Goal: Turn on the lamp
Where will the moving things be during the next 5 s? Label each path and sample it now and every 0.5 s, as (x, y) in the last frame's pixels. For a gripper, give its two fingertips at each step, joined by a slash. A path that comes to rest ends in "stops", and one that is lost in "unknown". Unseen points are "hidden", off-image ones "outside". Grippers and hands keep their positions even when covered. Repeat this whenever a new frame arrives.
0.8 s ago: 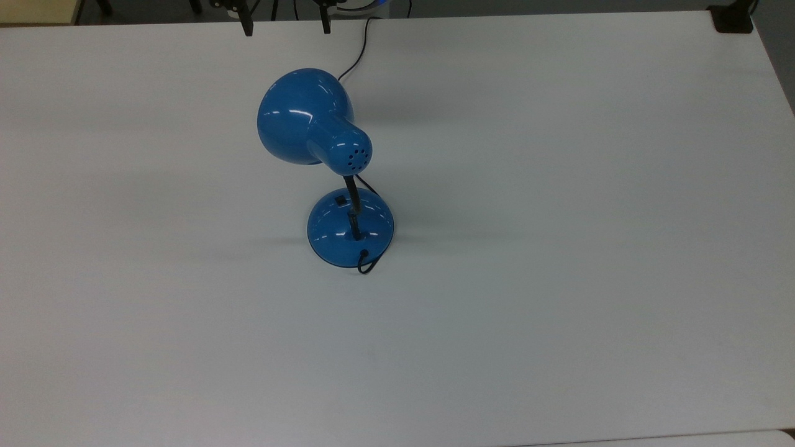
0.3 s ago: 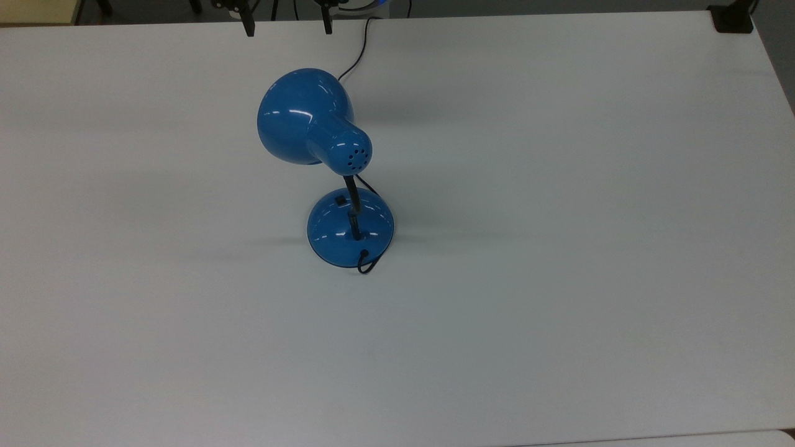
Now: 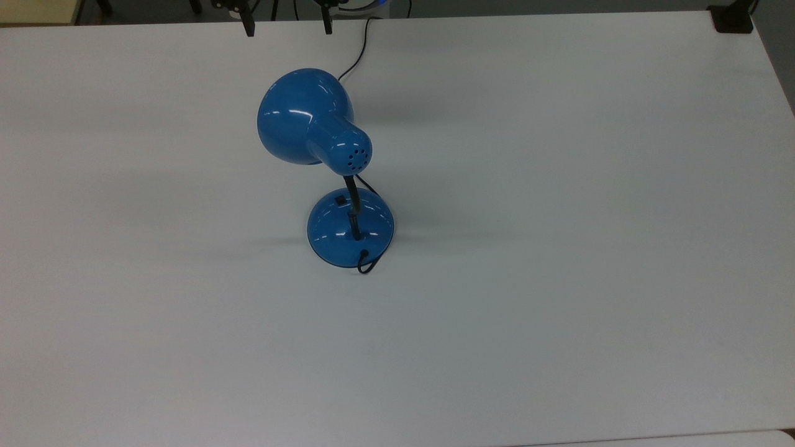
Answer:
robot gripper: (251, 36)/(329, 32) (229, 46)/(304, 31) (254, 86)/(295, 74) (273, 118)/(296, 111) (295, 153)/(304, 150) (320, 186)/(325, 185) (335, 197)/(340, 196) (340, 205)/(345, 204) (341, 204)/(346, 203) (322, 152)/(329, 150) (286, 79)/(311, 70)

